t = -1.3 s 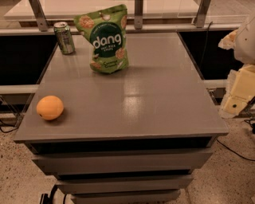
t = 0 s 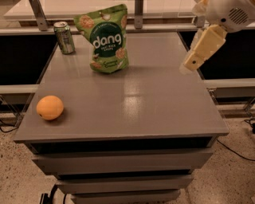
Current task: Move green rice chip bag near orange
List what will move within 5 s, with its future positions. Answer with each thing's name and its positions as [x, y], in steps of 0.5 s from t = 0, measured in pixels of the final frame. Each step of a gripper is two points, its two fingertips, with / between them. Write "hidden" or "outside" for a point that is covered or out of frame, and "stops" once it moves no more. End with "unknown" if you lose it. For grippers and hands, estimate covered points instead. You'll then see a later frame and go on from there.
green rice chip bag: [106, 39] [106, 39] [106, 39] [106, 39] [106, 39] [104, 40] [103, 40] [109, 37] [108, 34] [100, 37] [93, 39]
robot gripper: [184, 71]/[194, 11] [159, 52]/[173, 2] [137, 44]/[153, 2] [125, 47]/[138, 10] [113, 51]/[124, 18] [109, 51]/[116, 31] [106, 50]/[107, 45] [112, 48]/[112, 43] [112, 47]/[113, 42] [105, 50]/[106, 45] [99, 53]/[100, 47]

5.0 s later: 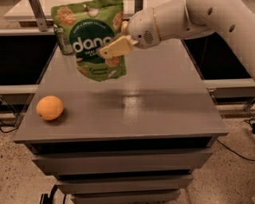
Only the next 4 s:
green rice chip bag: [93, 39] [73, 44] [59, 49] [53, 55] [53, 58] [54, 59] [55, 60] [57, 60] [58, 60]
robot gripper: [99, 53]/[100, 47] [77, 57]/[78, 52] [62, 62]/[64, 57] [55, 67]/[56, 62] [55, 71]/[56, 65] [55, 72]/[56, 66] [55, 75]/[60, 62] [56, 80]/[65, 56] [58, 88]/[74, 47]

